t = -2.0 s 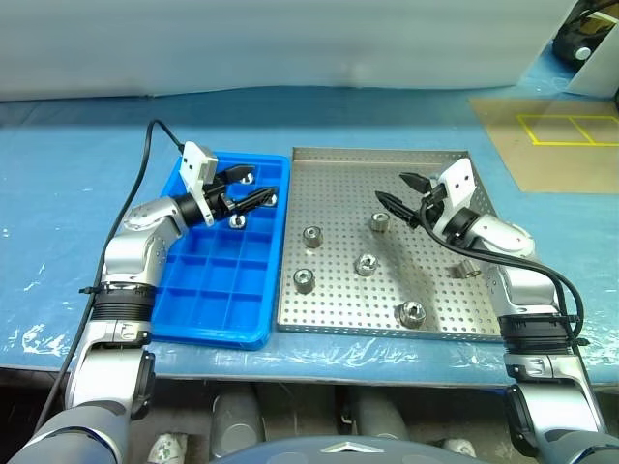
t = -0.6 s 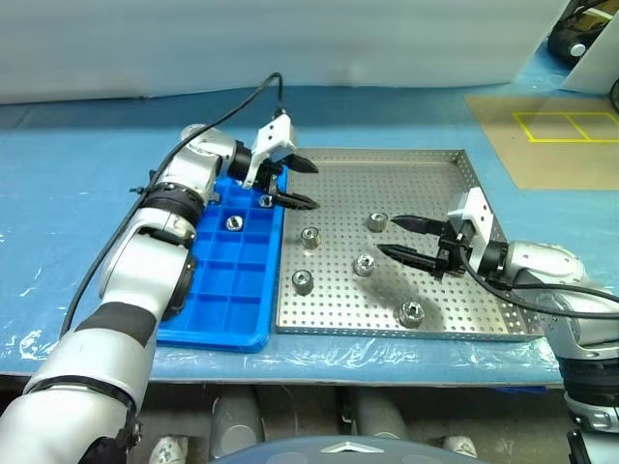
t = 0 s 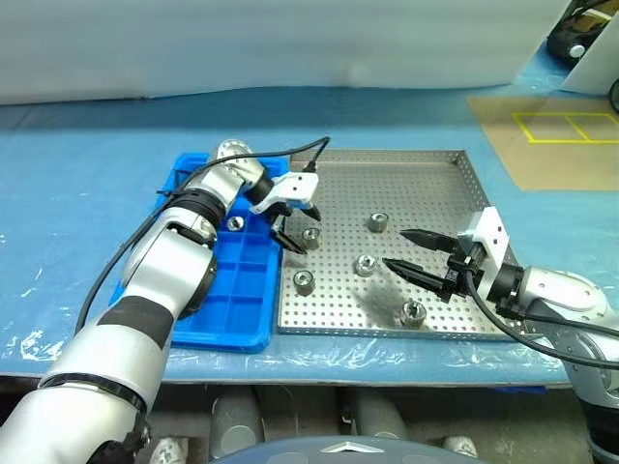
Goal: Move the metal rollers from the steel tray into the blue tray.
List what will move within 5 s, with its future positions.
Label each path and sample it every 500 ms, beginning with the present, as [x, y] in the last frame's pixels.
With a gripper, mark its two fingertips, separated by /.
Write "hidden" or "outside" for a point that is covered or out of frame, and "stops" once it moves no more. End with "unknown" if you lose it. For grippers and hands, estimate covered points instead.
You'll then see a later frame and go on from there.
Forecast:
metal roller: [310, 238] [304, 238] [302, 238] [296, 237] [265, 226] [235, 216] [191, 235] [178, 244] [189, 249] hidden hidden
metal roller: [303, 282] [297, 282] [296, 282] [297, 282] [304, 282] [310, 282] [323, 282] [328, 281] [330, 280] [318, 281] [304, 281]
metal roller: [365, 265] [358, 263] [357, 263] [358, 263] [365, 266] [373, 269] [388, 273] [394, 274] [395, 274] [383, 270] [365, 264]
metal roller: [377, 222] [368, 220] [367, 220] [367, 220] hidden hidden hidden hidden hidden [395, 225] [379, 221]
metal roller: hidden [455, 261] [453, 260] [455, 262] [464, 269] [474, 276] hidden hidden hidden [481, 280] hidden
left gripper: [321, 220]/[307, 253] [311, 235]/[299, 259] [310, 235]/[300, 252] [302, 233]/[295, 246] [268, 218]/[267, 235] [235, 204]/[239, 223] [193, 225]/[199, 242] [175, 215]/[187, 236] [180, 170]/[199, 202] [284, 185]/[286, 218] [321, 224]/[308, 258]
right gripper: [399, 232]/[382, 259] [410, 234]/[390, 259] [411, 228]/[390, 254] [405, 222]/[385, 249] [371, 206]/[356, 234] [337, 190]/[327, 220] [293, 191]/[292, 223] [293, 194]/[292, 225] [304, 192]/[302, 224] [343, 195]/[333, 226] [379, 215]/[361, 242]

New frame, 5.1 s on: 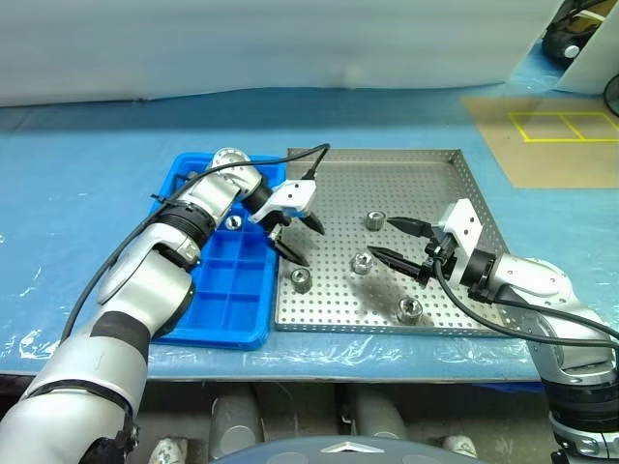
metal roller: [301, 280] [299, 280] [296, 278] [294, 277] [305, 278] [313, 276] [314, 281] [317, 282] [318, 282] [319, 280] [314, 253]
metal roller: [362, 263] [355, 263] [348, 262] [341, 262] [345, 262] [348, 263] stops
metal roller: [375, 220] [367, 220] [360, 219] [352, 218] [355, 220] [359, 220] stops
left gripper: [324, 233]/[309, 266] [313, 248]/[296, 277] [307, 258]/[290, 285] [301, 268]/[283, 292] [309, 264]/[300, 286] [314, 260]/[306, 281] [316, 267]/[305, 291] [323, 267]/[306, 300] [332, 272]/[317, 305] [331, 271]/[319, 296] [321, 245]/[315, 266]
right gripper: [386, 219]/[367, 246] [386, 226]/[366, 253] [384, 231]/[365, 260] [383, 236]/[365, 267] [379, 234]/[361, 263] [374, 234]/[357, 263] [376, 235]/[359, 264] [377, 237]/[360, 266] [378, 239]/[361, 267] [377, 236]/[359, 265] [369, 230]/[353, 260]

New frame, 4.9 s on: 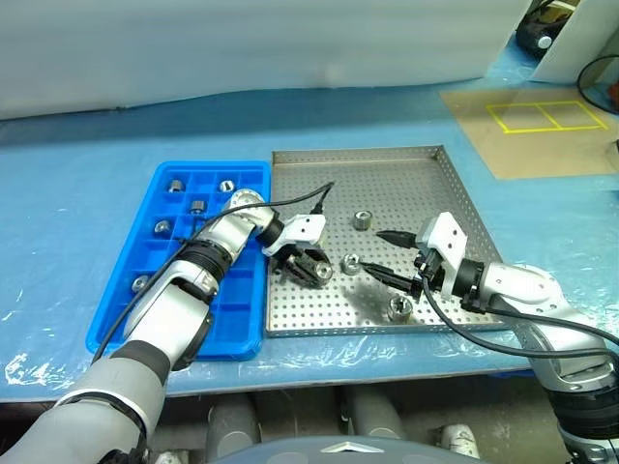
metal roller: [140, 284] hidden hidden [173, 259] hidden hidden [144, 278] [133, 287] [132, 289] hidden hidden
metal roller: [322, 272] [280, 180] [244, 206] [216, 230] [212, 237] [208, 245] [188, 255] [179, 262] [178, 263] hidden hidden
metal roller: [351, 264] [352, 265] [367, 269] [378, 272] [374, 270] [369, 268] [352, 260] [344, 259] [345, 257] [329, 229] [310, 195]
metal roller: [362, 220] [363, 220] hidden hidden hidden [383, 225] [365, 219] [355, 218] [354, 218] [357, 219] [363, 220]
metal roller: hidden hidden hidden hidden hidden [470, 274] [450, 259] [440, 254] [439, 254] hidden hidden
left gripper: [330, 263]/[322, 285] [286, 171]/[287, 191] [248, 198]/[252, 216] [219, 222]/[224, 239] [273, 210]/[275, 234] [327, 198]/[326, 230] [368, 237]/[363, 270] [355, 245]/[349, 276] [353, 247]/[350, 272] [336, 220]/[335, 243] [315, 186]/[318, 207]
right gripper: [375, 234]/[358, 263] [343, 216]/[333, 248] [318, 217]/[312, 251] [299, 218]/[297, 252] [338, 216]/[331, 248] [377, 214]/[365, 245] [431, 242]/[409, 271] [435, 244]/[410, 272] [429, 239]/[405, 268] [403, 226]/[383, 255] [370, 211]/[356, 242]

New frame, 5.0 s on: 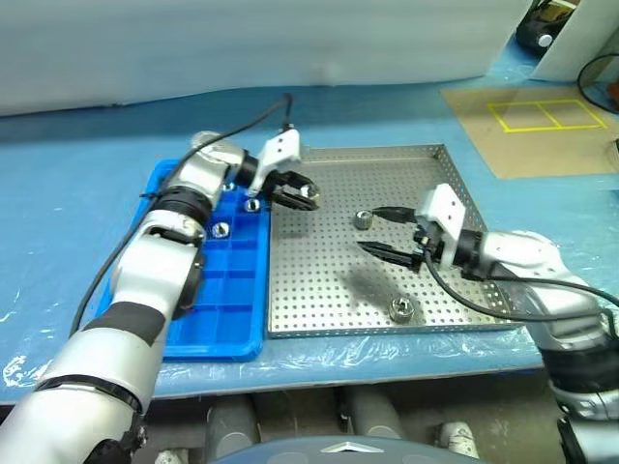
metal roller: hidden [162, 268] hidden hidden [174, 255] hidden [140, 281] [128, 291] [124, 298] [121, 303] [119, 306]
metal roller: hidden [209, 246] [216, 242] [211, 243] [218, 238] hidden hidden [174, 264] [170, 268] [167, 272] [166, 274]
metal roller: [310, 195] [242, 210] [220, 261] [231, 270] [237, 266] [227, 274] hidden hidden hidden hidden hidden
metal roller: [363, 220] hidden hidden hidden hidden [374, 221] [362, 218] [351, 217] stops
metal roller: hidden hidden hidden hidden [475, 274] hidden [447, 257] [437, 250] [433, 247] [430, 244] [429, 243]
left gripper: [315, 186]/[318, 207] [245, 200]/[251, 220] [223, 252]/[230, 274] [236, 260]/[238, 287] [205, 153]/[221, 181] [301, 178]/[310, 206] [353, 197]/[356, 224] [358, 205]/[358, 227] [355, 210]/[354, 230] stops
right gripper: [370, 211]/[356, 242] [325, 210]/[318, 244] [317, 216]/[312, 249] [323, 217]/[317, 249] [339, 208]/[332, 241] [393, 215]/[376, 245] [429, 226]/[405, 252] [437, 234]/[410, 259] [437, 234]/[410, 260] [434, 231]/[407, 258] [430, 229]/[404, 257]

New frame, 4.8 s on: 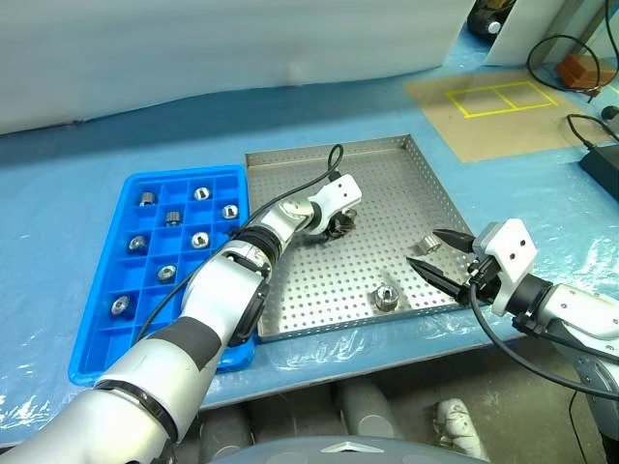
metal roller: [120, 305] [118, 308] [117, 309] [127, 301] [163, 273] [178, 261] [177, 259] [176, 257] [174, 259] [163, 267] [152, 275]
metal roller: [166, 274] [165, 275] hidden hidden [223, 244] [223, 243] [221, 241] [220, 240] [218, 241] hidden hidden
metal roller: hidden hidden hidden hidden [244, 276] [243, 274] [241, 272] [239, 269] [238, 271] [229, 275] hidden
metal roller: [346, 218] [345, 218] [348, 199] [327, 180] [246, 222] [210, 252] [204, 273] [198, 294] [192, 297] hidden hidden
metal roller: [429, 244] [429, 243] [430, 243] [433, 244] hidden hidden hidden hidden [480, 278] [468, 270] [464, 261]
left gripper: [353, 212]/[350, 228] [351, 211]/[349, 228] [351, 190]/[354, 209] [327, 169]/[335, 190] [245, 212]/[252, 234] [207, 237]/[214, 261] [198, 250]/[205, 276] [189, 263]/[197, 292] [241, 178]/[249, 209] [330, 180]/[332, 212] [371, 216]/[369, 251]
right gripper: [432, 230]/[406, 257] [427, 228]/[401, 256] [419, 220]/[395, 248] [396, 208]/[378, 238] [347, 202]/[337, 233] [328, 201]/[321, 233] [329, 205]/[321, 236] [330, 208]/[322, 239] [367, 206]/[357, 236] [436, 219]/[417, 245] [472, 237]/[446, 256]

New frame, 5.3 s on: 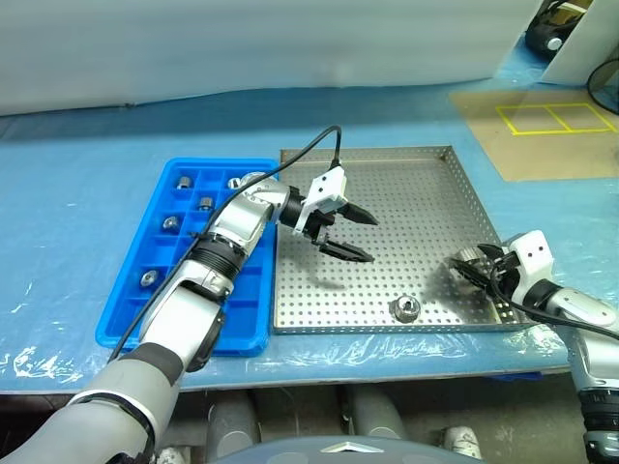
metal roller: [149, 278] [149, 278] [149, 278] hidden [173, 261] [178, 257] [180, 255] hidden hidden hidden [150, 277]
metal roller: hidden hidden hidden [203, 249] [217, 243] [222, 240] [223, 239] hidden hidden hidden hidden
metal roller: hidden hidden hidden [226, 280] [237, 274] [241, 270] [240, 270] [234, 273] [227, 276] [222, 279] [220, 281]
metal roller: hidden hidden hidden [179, 309] [190, 299] [194, 294] [195, 292] hidden hidden hidden hidden
metal roller: [469, 256] [464, 263] [434, 240] [358, 212] [300, 214] [289, 225] [280, 236] [270, 241] [261, 246] [256, 249] [253, 250]
left gripper: [378, 223]/[374, 259] [372, 223]/[370, 259] [336, 181]/[340, 215] [265, 143]/[278, 174] [224, 175]/[237, 205] [220, 189]/[233, 221] [243, 192]/[254, 225] [298, 185]/[305, 219] [354, 177]/[356, 213] [367, 204]/[365, 240] [365, 223]/[362, 260]
right gripper: [477, 246]/[449, 260] [464, 252]/[442, 266] [430, 232]/[412, 245] [352, 203]/[340, 221] [291, 205]/[285, 227] [279, 216]/[273, 237] [301, 225]/[295, 252] [373, 237]/[361, 267] [445, 248]/[427, 282] [439, 272]/[420, 305] [416, 281]/[399, 315]

